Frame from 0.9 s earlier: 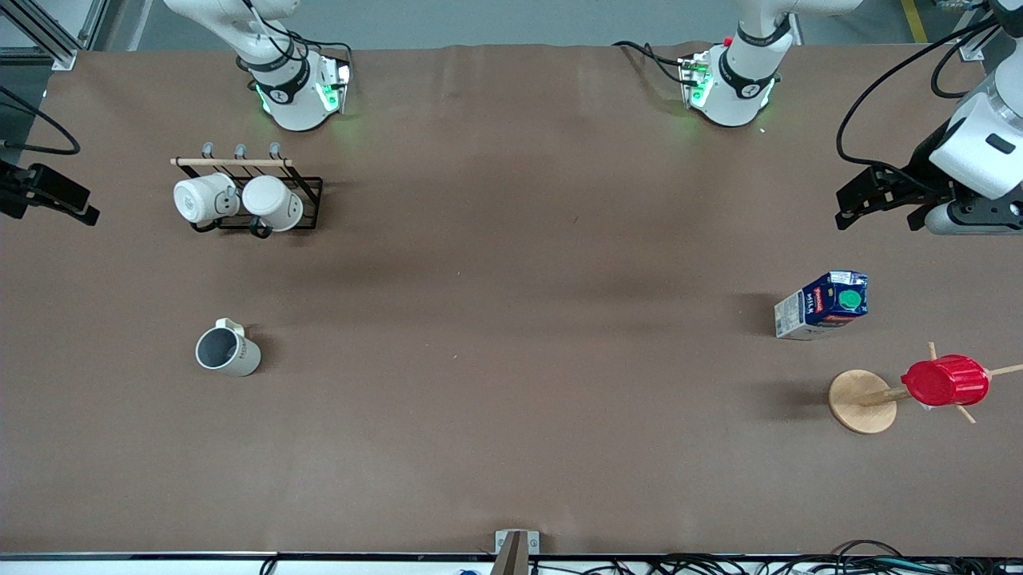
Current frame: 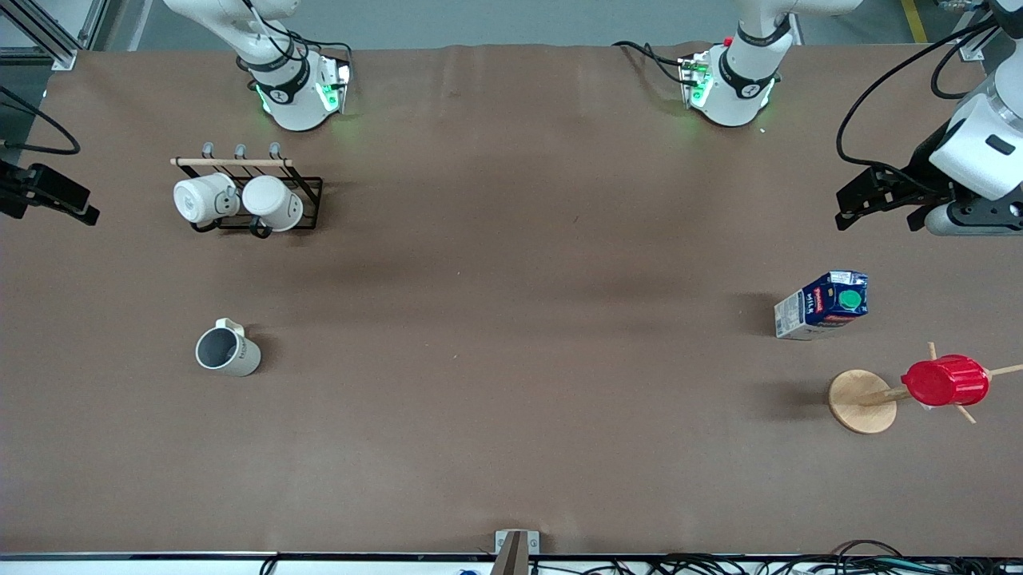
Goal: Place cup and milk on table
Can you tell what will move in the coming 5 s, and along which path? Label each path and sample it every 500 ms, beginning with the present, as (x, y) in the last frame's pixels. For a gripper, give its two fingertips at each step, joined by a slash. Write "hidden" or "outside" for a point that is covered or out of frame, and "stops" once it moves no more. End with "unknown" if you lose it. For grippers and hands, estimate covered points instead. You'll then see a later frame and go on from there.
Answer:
grey mug: (229, 348) (229, 348) (229, 348) (229, 348) (229, 348) (229, 348) (229, 348) (230, 349) (280, 342) (406, 311) (485, 297)
blue and white milk carton: (822, 305) (822, 305) (822, 305) (822, 305) (822, 305) (822, 305) (822, 305) (823, 306) (821, 308) (811, 327) (752, 336)
robot's left gripper: (840, 226)/(906, 226) (849, 245)/(911, 243) (865, 288)/(924, 283) (851, 313)/(903, 309) (837, 305)/(887, 303) (831, 300)/(879, 300) (824, 299)/(870, 299) (832, 301)/(857, 301) (831, 302)/(855, 302) (828, 316)/(853, 318) (765, 325)/(789, 329)
robot's right gripper: (28, 213)/(95, 219) (28, 213)/(95, 219) (25, 213)/(92, 219) (56, 294)/(118, 295) (141, 355)/(192, 349) (168, 363)/(215, 355) (189, 361)/(211, 357) (206, 359)/(208, 358) (235, 353)/(237, 352) (385, 316)/(388, 316) (468, 295)/(470, 295)

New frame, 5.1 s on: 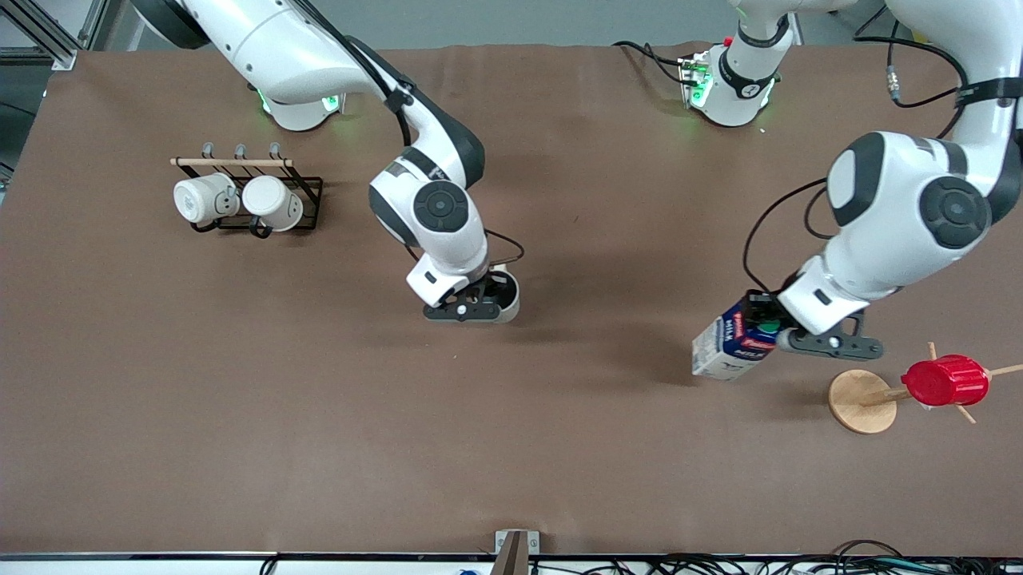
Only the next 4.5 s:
grey mug: (497, 295) (517, 294) stops
blue and white milk carton: (737, 337) (656, 325) (613, 307) (586, 297) (578, 292) stops
robot's left gripper: (747, 324)/(772, 327) (663, 305)/(687, 307) (614, 288)/(638, 289) (585, 284)/(608, 284) (576, 282)/(599, 282) (574, 279)/(597, 279) (563, 274)/(610, 276) (575, 280)/(625, 280) (686, 284)/(743, 278) (797, 244)/(861, 239)
robot's right gripper: (477, 296)/(479, 296) (496, 294)/(499, 294) (493, 294)/(515, 294) (437, 303)/(484, 308) (265, 316)/(322, 329) (89, 273)/(155, 286) (30, 211)/(100, 220) (46, 212)/(114, 219) stops

